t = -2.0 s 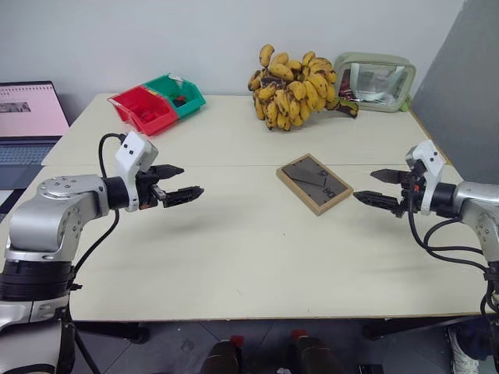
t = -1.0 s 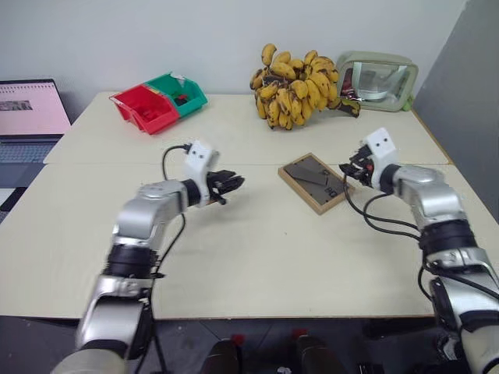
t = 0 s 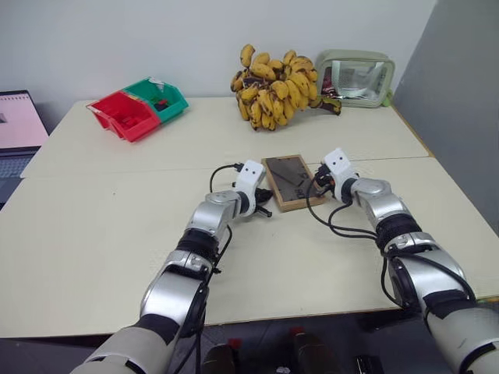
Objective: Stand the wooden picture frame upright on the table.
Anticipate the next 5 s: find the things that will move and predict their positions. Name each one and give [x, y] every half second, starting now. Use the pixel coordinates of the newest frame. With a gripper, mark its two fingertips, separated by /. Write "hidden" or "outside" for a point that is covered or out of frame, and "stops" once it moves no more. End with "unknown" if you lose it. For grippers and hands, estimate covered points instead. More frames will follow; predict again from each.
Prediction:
wooden picture frame: [292, 182] [261, 212] [249, 226] [247, 229] [249, 230] [250, 231] [251, 231] [253, 233] [254, 234] [249, 235] [244, 235]
left gripper: [274, 194]/[271, 192] [241, 228]/[239, 226] [216, 245]/[213, 242] [213, 244]/[210, 241] [218, 239]/[215, 237] [223, 235]/[220, 232] [222, 238]/[220, 236] [217, 246]/[214, 244] [214, 252]/[210, 251] [235, 251]/[230, 253] [257, 250]/[250, 256]
right gripper: [314, 181]/[317, 174] [286, 207]/[288, 204] [276, 220]/[279, 218] [273, 225]/[276, 223] [274, 230]/[277, 228] [276, 235]/[279, 233] [280, 233]/[283, 231] [284, 226]/[287, 223] [287, 221]/[290, 218] [278, 226]/[281, 223] [269, 231]/[272, 228]

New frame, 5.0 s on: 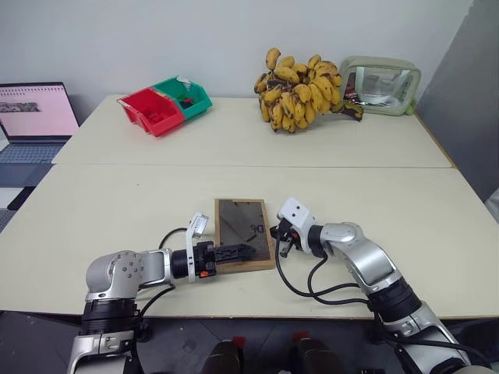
wooden picture frame: [244, 235] [243, 220] [242, 202] [233, 185] [235, 175] [238, 179] [239, 187] [240, 187] [252, 194] [254, 199] [250, 181]
left gripper: [257, 250]/[250, 256] [255, 241]/[249, 246] [252, 230]/[246, 233] [241, 216]/[236, 216] [242, 207]/[237, 207] [244, 212]/[239, 212] [246, 220]/[240, 219] [246, 217]/[240, 223] [257, 224]/[250, 231] [260, 228]/[253, 234] [241, 220]/[224, 216]
right gripper: [269, 231]/[272, 228] [285, 214]/[291, 208] [305, 191]/[314, 182] [277, 180]/[290, 161] [224, 179]/[239, 151] [232, 192]/[242, 161] [266, 205]/[275, 176] [310, 157]/[302, 192] [271, 163]/[270, 195] [265, 169]/[269, 186] [258, 176]/[264, 182]

